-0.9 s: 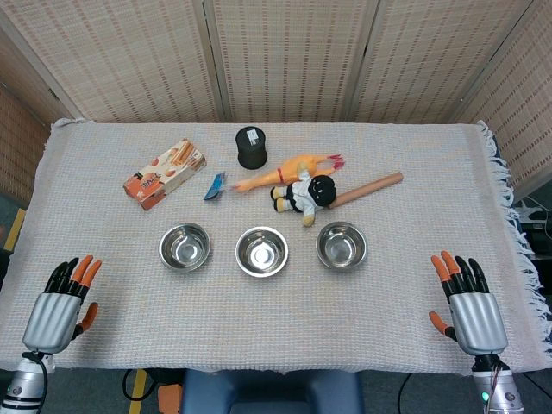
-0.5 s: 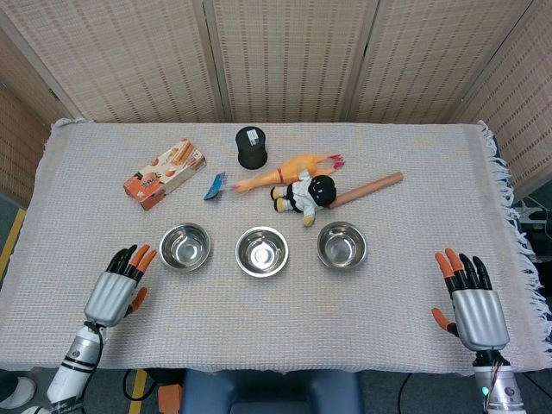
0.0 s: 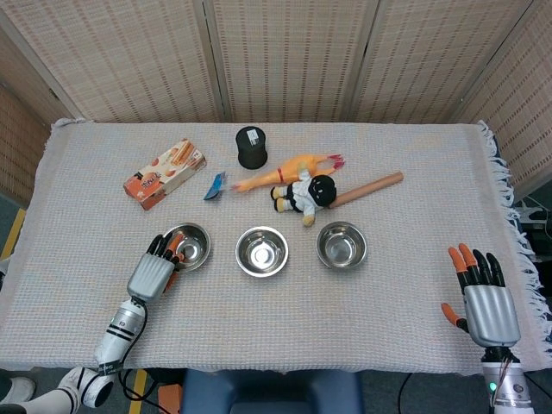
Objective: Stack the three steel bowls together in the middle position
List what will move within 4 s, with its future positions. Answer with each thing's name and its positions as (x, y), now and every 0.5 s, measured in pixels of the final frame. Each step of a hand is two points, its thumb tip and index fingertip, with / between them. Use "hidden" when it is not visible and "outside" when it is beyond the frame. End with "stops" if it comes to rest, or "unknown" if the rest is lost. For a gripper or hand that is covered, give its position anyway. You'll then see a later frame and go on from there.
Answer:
steel bowl: (185, 247) (212, 235) (252, 250) (264, 251) stops
steel bowl: (342, 245) (342, 245) (342, 245) (342, 245) (342, 245) (328, 246) (305, 239) (263, 249) (265, 249)
left robot hand: (175, 273)/(182, 235) (201, 261)/(204, 230) (241, 265)/(247, 242) (235, 282)/(254, 251) (121, 293)/(125, 253) (92, 294)/(92, 253) (90, 294)/(88, 253) (81, 293)/(77, 251) (82, 301)/(81, 259)
right robot hand: (443, 304)/(451, 248) (444, 307)/(453, 250) (448, 308)/(457, 250) (442, 305)/(449, 248) (367, 286)/(362, 232) (339, 277)/(330, 224) (311, 270)/(301, 218) (279, 271)/(260, 237) (380, 281)/(375, 230)

